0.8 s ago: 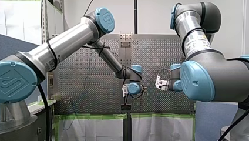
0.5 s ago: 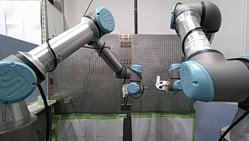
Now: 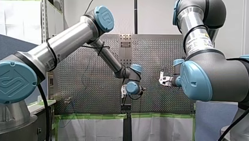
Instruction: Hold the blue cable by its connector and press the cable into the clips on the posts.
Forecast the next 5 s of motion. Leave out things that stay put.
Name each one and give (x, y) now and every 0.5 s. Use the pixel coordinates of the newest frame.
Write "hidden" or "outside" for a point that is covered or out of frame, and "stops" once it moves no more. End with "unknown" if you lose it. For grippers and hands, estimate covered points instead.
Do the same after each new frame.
robot's left gripper: (141, 91) (139, 83) (134, 76) (130, 68) (125, 66) (121, 63) (117, 61) stops
robot's right gripper: (166, 83) (166, 83) (166, 83) (166, 83) (166, 82) (165, 74) stops

